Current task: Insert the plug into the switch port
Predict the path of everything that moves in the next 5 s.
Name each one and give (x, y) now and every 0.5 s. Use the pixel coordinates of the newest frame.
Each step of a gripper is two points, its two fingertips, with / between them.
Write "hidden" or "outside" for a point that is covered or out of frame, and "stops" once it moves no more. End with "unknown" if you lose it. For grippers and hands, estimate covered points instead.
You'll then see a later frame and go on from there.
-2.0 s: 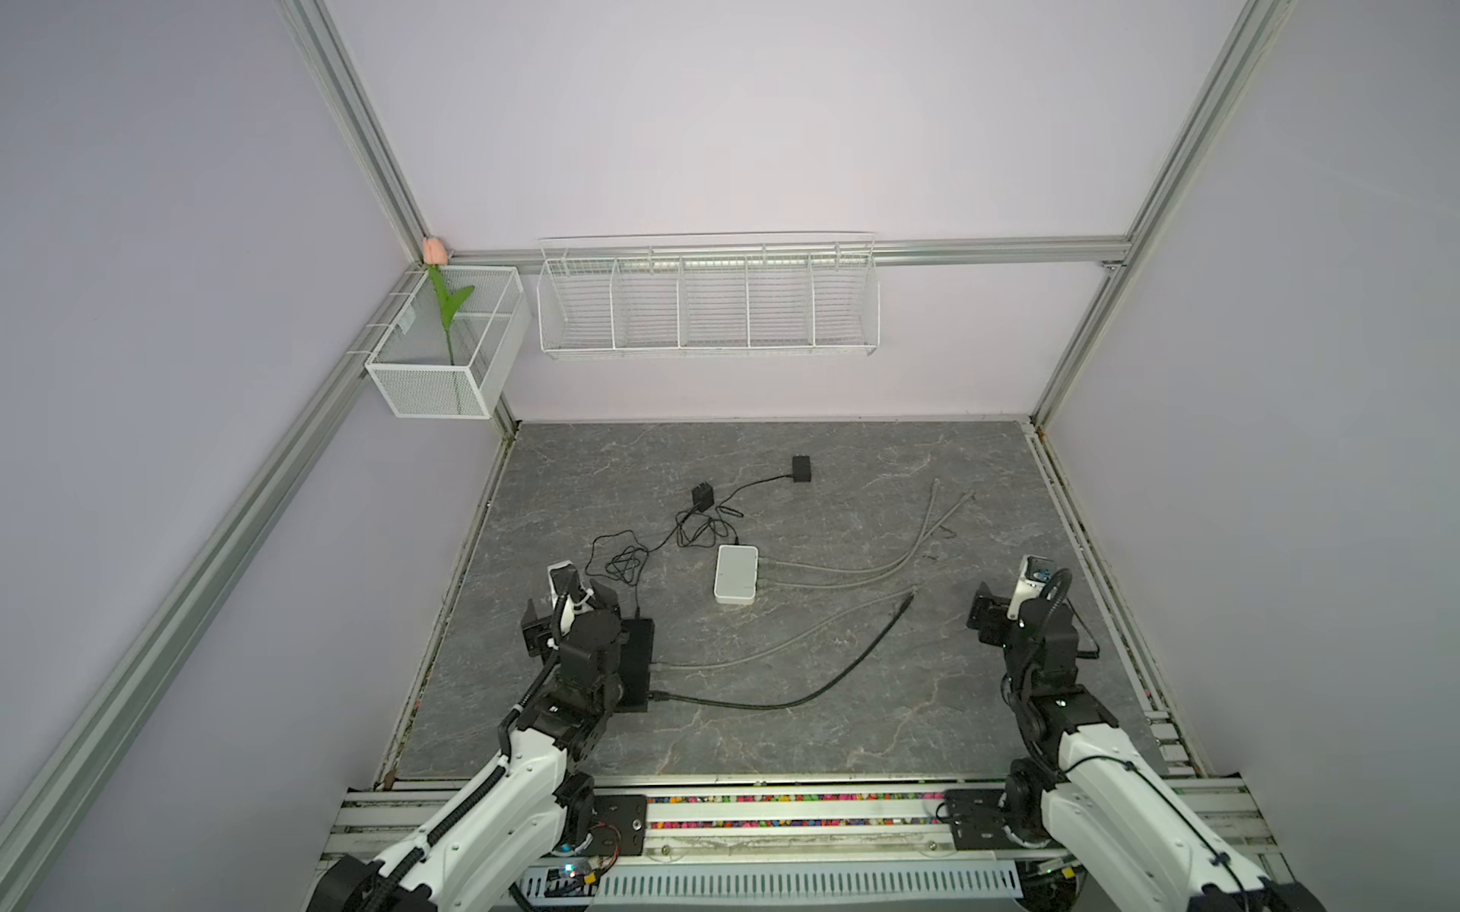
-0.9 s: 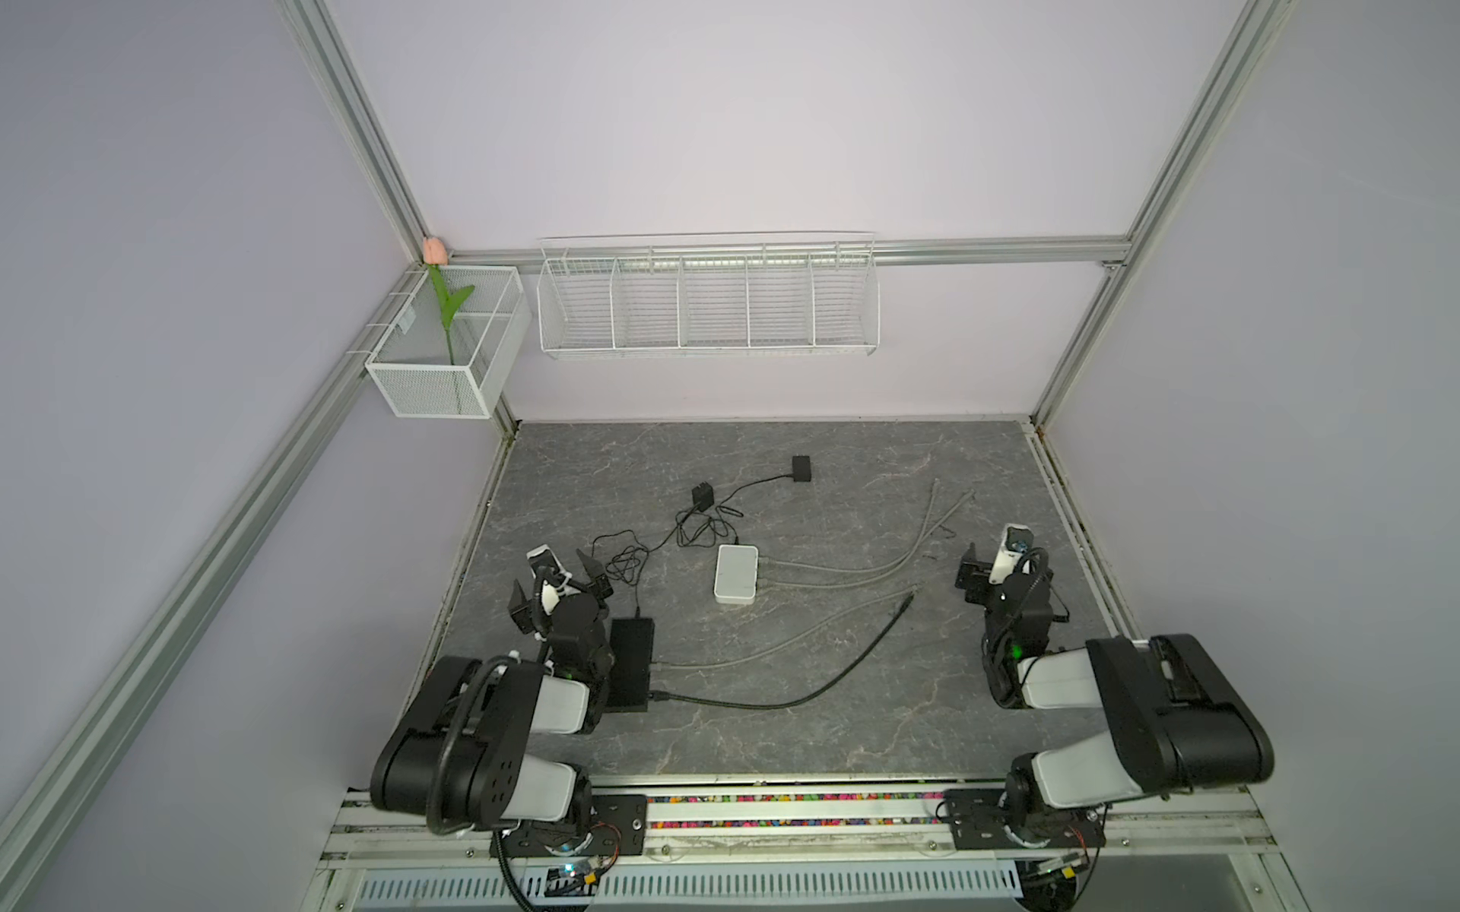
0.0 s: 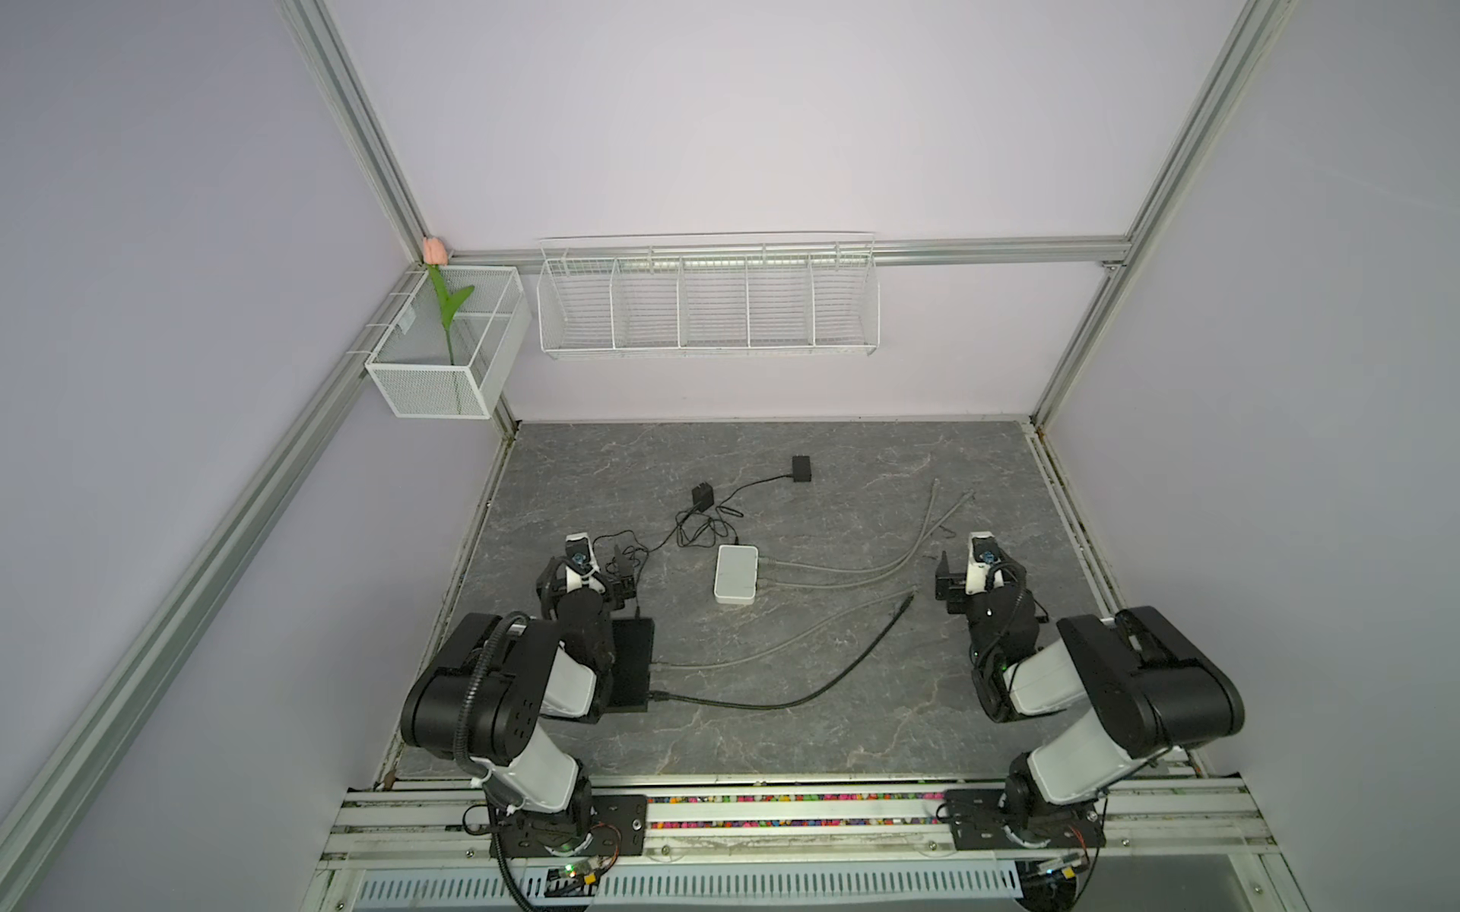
left gripper: (554, 559)/(623, 556) (538, 543)/(600, 531) (534, 547)/(595, 531) (540, 545)/(601, 531) stops

